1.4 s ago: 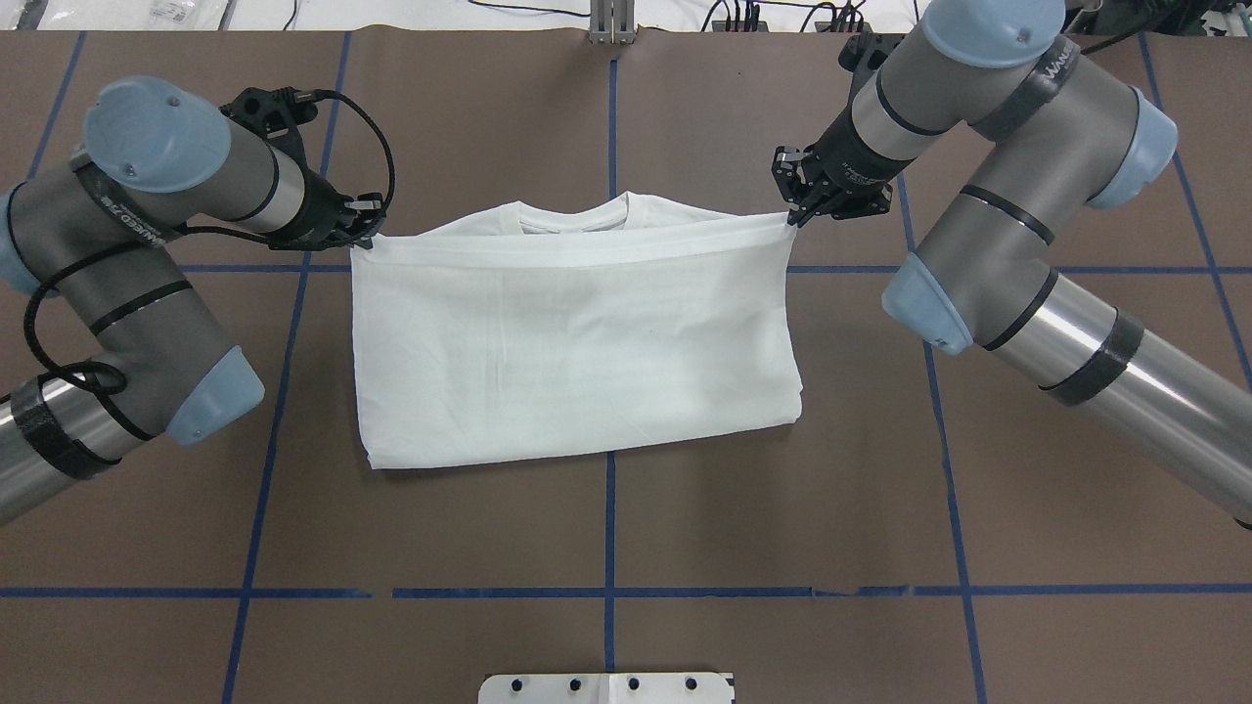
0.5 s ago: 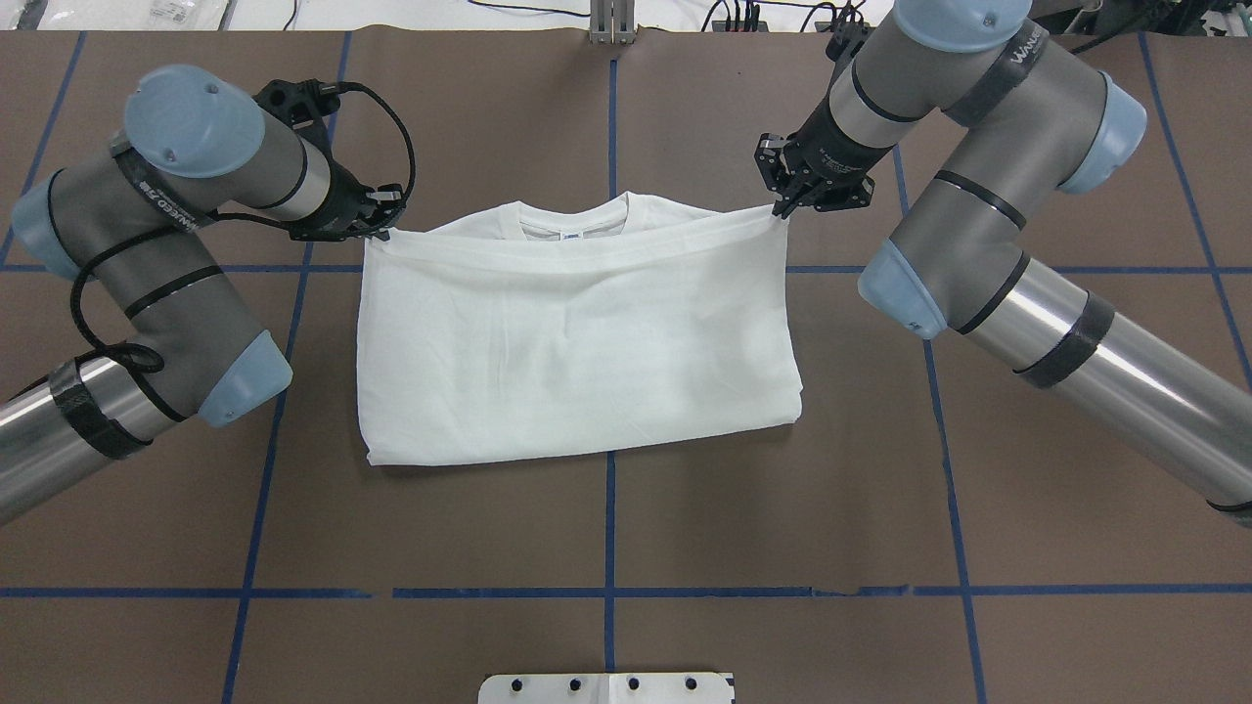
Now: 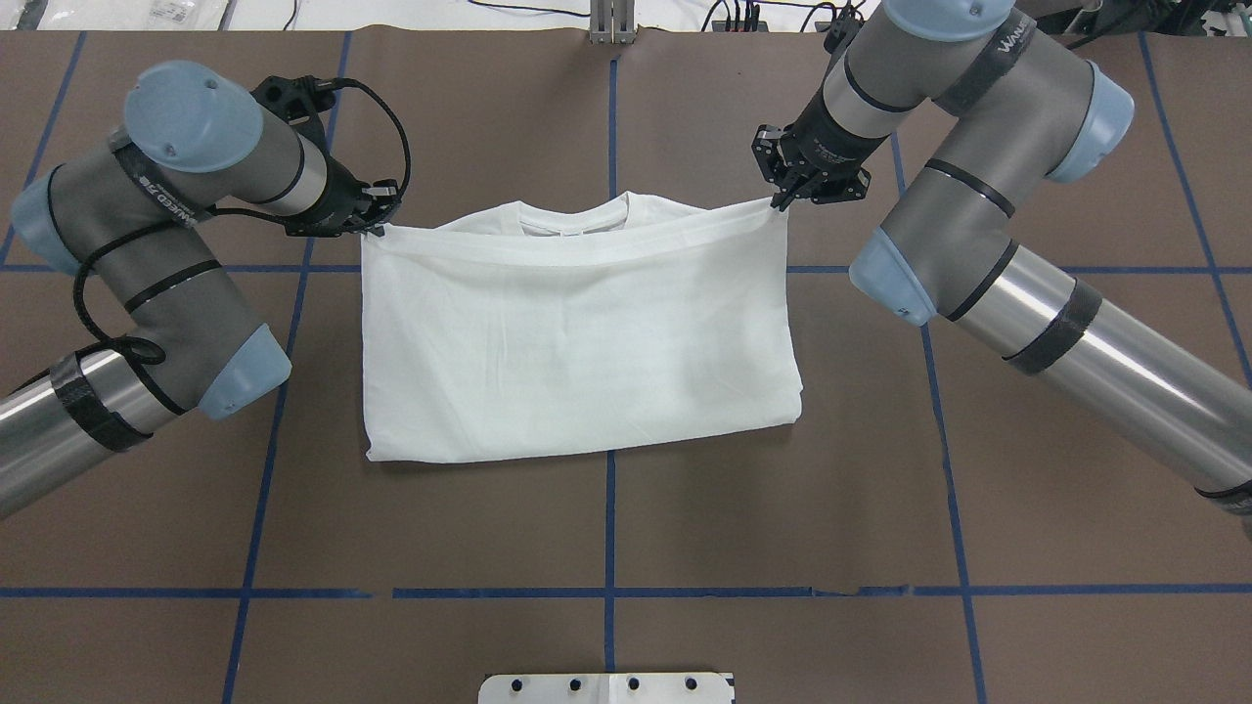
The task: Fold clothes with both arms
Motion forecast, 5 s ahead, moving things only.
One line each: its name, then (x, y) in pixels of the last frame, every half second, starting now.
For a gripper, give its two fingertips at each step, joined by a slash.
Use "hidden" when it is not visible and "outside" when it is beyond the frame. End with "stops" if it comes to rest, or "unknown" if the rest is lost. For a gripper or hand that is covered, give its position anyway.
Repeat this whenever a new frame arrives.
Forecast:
white T-shirt: (579, 329) (579, 327) (579, 326) (579, 325) (579, 325) (579, 325) (579, 325) (579, 325) (580, 325) (595, 329) (670, 369)
robot's left gripper: (375, 229)/(378, 228) (369, 217)/(372, 216) (373, 213)/(380, 211) (351, 216)/(404, 201) (337, 212)/(406, 193) (331, 205)/(401, 186) stops
robot's right gripper: (778, 202)/(779, 203) (786, 192)/(788, 193) (780, 188)/(782, 189) (760, 182)/(788, 196) (750, 201)/(820, 231) (758, 340)/(829, 360) (758, 382)/(827, 399) (751, 394)/(815, 410) (766, 403)/(781, 406) (796, 396)/(798, 396) (875, 436)/(877, 436)

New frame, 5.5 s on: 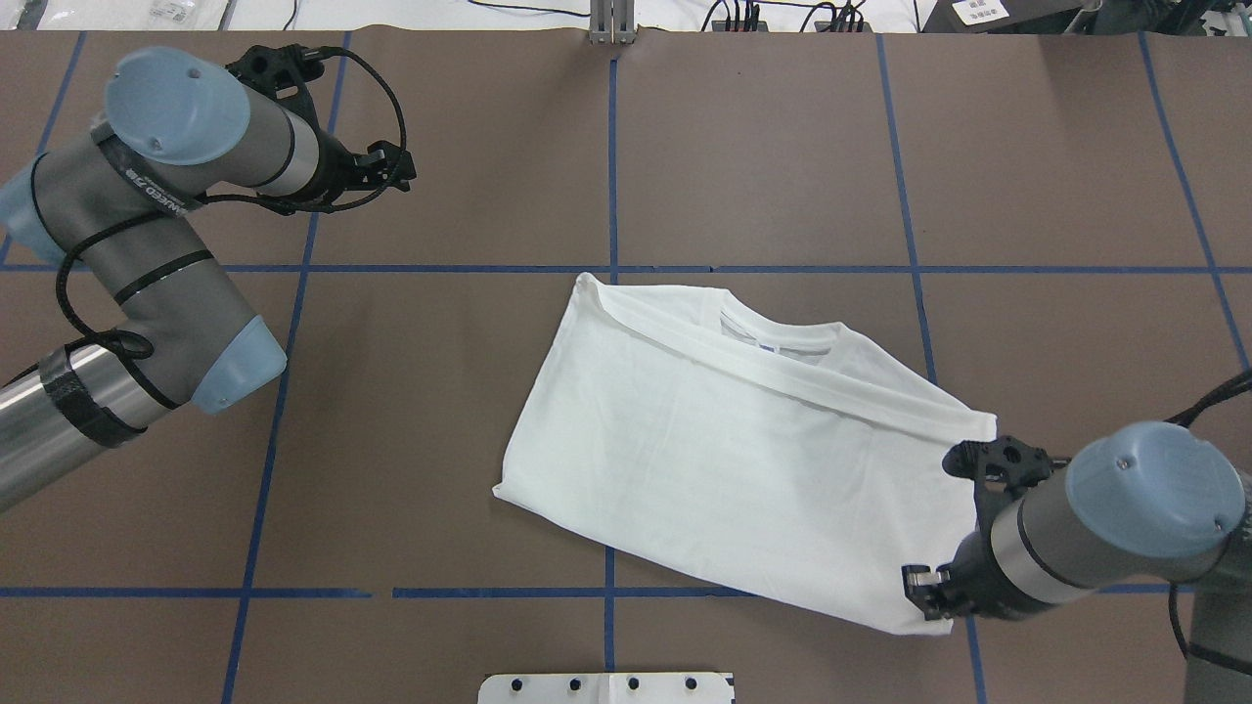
white T-shirt: (745, 454) (789, 526) (792, 526) (792, 526) (792, 526) (792, 526) (792, 526) (792, 526) (792, 526) (786, 521) (757, 496)
robot's left gripper: (333, 204)/(403, 185) (338, 208)/(408, 190) (365, 223)/(435, 204) (467, 378)/(534, 344) (524, 552)/(590, 509) (523, 565)/(587, 521) (515, 533)/(579, 492) (523, 533)/(582, 496) (538, 533)/(574, 511) (558, 522)/(560, 520) (520, 425)/(522, 423)
robot's right gripper: (928, 611)/(931, 612) outside (845, 675)/(926, 686) (828, 430)/(911, 464) (844, 339)/(924, 382) (836, 329)/(915, 371) (836, 329)/(914, 371) (837, 327)/(915, 370) (839, 324)/(917, 367) (842, 321)/(920, 364) (839, 304)/(917, 349)

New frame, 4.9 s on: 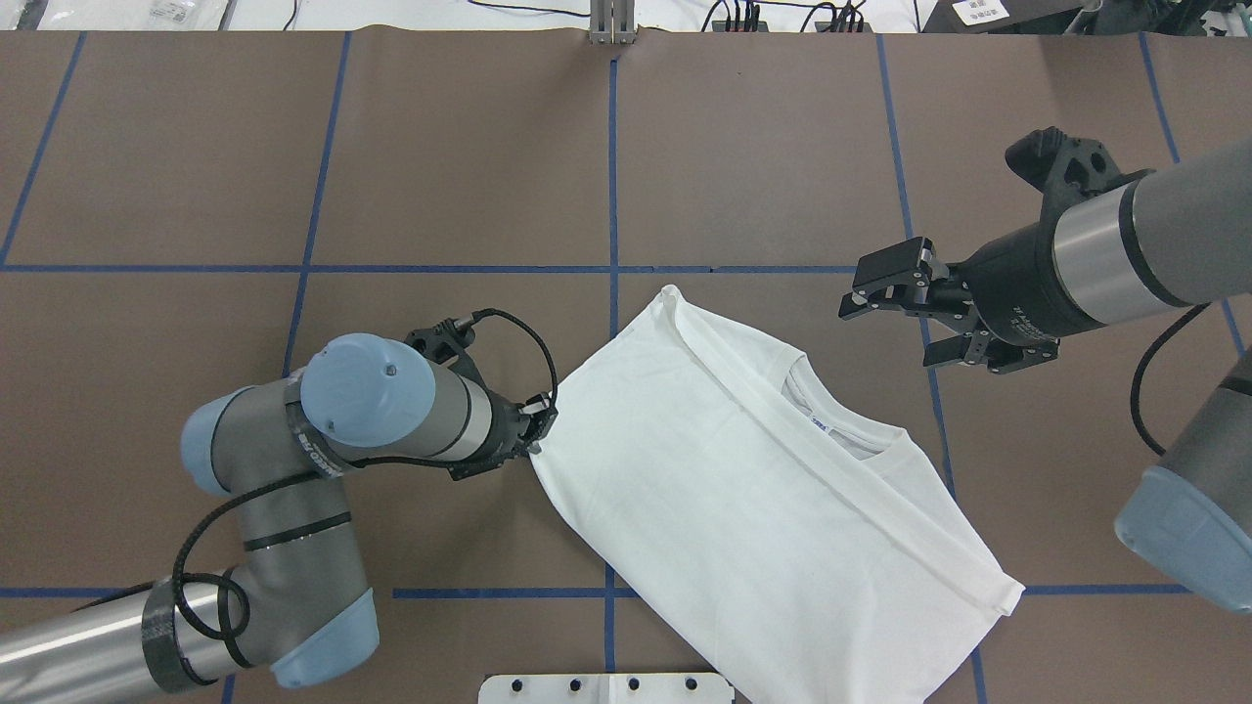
white T-shirt: (767, 506) (714, 448) (661, 390) (634, 334) stops
robot's left gripper: (531, 447)/(533, 445) (467, 319)/(470, 318) (495, 218)/(498, 217) (523, 149)/(526, 148) (509, 122)/(540, 108) (435, 136)/(497, 113) (351, 189)/(421, 177) (304, 241)/(378, 233) (302, 250)/(376, 242) (307, 257)/(380, 249) (314, 265)/(387, 257)
robot's right gripper: (842, 310)/(920, 354) (824, 274)/(900, 322) (825, 239)/(898, 294) (824, 235)/(897, 290) (823, 240)/(897, 292) (802, 254)/(879, 293) (751, 309)/(835, 318) (715, 390)/(793, 375) (686, 423)/(761, 404) (679, 422)/(750, 402) (696, 427)/(765, 407)

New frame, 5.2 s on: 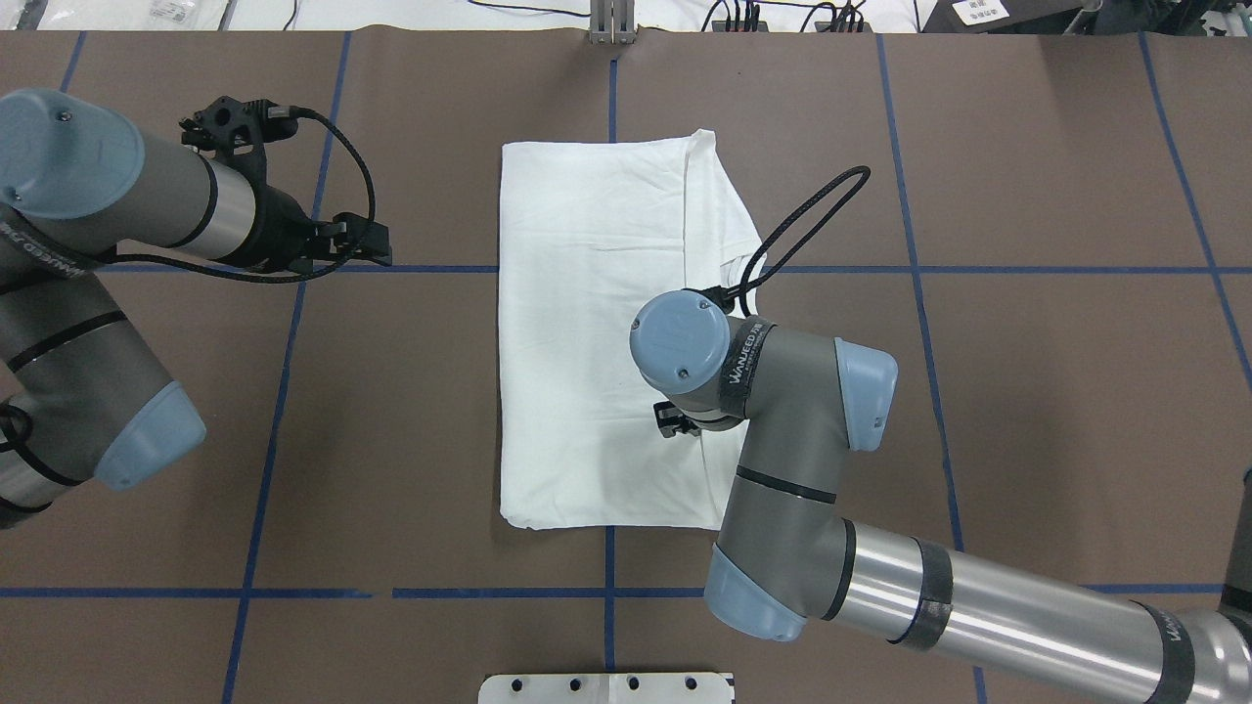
robot's left gripper: (315, 265)/(388, 257) (318, 265)/(390, 257) (324, 270)/(396, 262) (328, 275)/(400, 267) (348, 303)/(420, 292) (430, 429)/(499, 407) (488, 520)/(556, 496) (497, 509)/(557, 488) (500, 506)/(555, 487) (511, 504)/(546, 492) (517, 504)/(543, 494)
robot's right gripper: (699, 428)/(769, 408) (711, 427)/(780, 407) (738, 411)/(808, 390) (789, 416)/(860, 392) (786, 406)/(860, 381) (760, 401)/(842, 380) (748, 402)/(832, 387) stops

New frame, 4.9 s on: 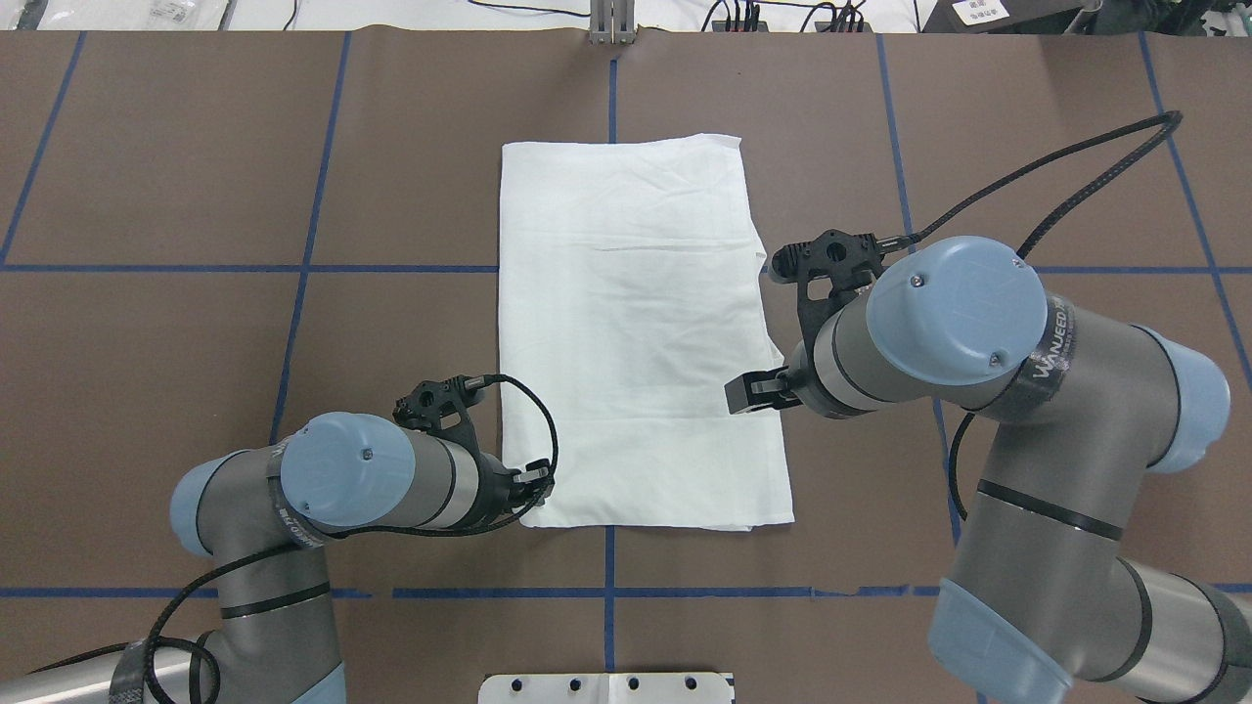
robot's right gripper: (750, 402)/(834, 388) (748, 404)/(833, 393) (726, 424)/(809, 441) (713, 445)/(785, 484) (711, 468)/(780, 509) (700, 486)/(768, 526) (704, 489)/(769, 529) (705, 489)/(770, 529) (706, 494)/(770, 536) stops

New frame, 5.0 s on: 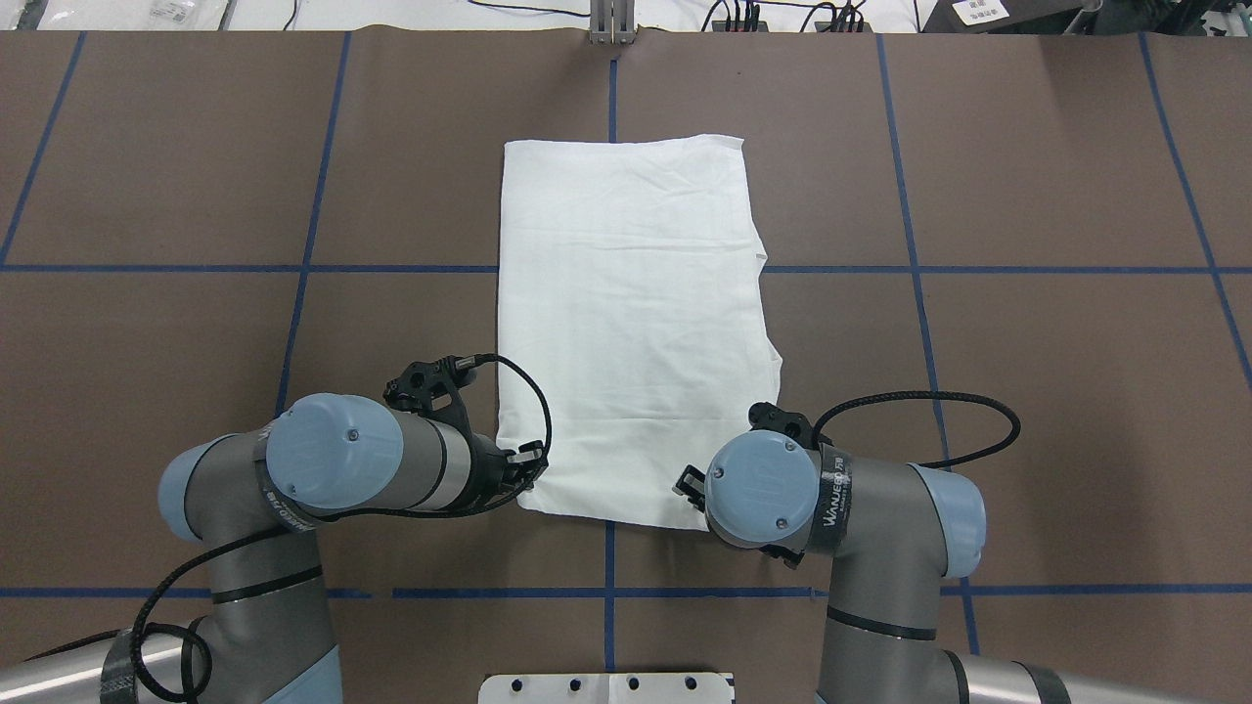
white T-shirt: (636, 334) (638, 337) (642, 340) (646, 345) (640, 356) (619, 439) (603, 497) (613, 436) (611, 412) (607, 406) (603, 401)
robot's left gripper: (525, 481)/(527, 480) (525, 481)/(527, 480) (525, 481)/(527, 480) (525, 480)/(528, 479) (519, 484)/(521, 483) (497, 591)/(500, 590) (471, 658)/(474, 657) (489, 520)/(492, 518) (490, 408)/(492, 407) (499, 367)/(501, 365) (494, 342)/(496, 340)
robot's right gripper: (704, 503)/(768, 545) (701, 508)/(755, 542) (708, 512)/(742, 534) (717, 517)/(722, 521) (706, 513)/(712, 516) (686, 595)/(692, 598) (683, 623)/(689, 627) (694, 494)/(700, 498) (691, 386)/(697, 389) (678, 359)/(683, 363) (667, 336)/(672, 340)

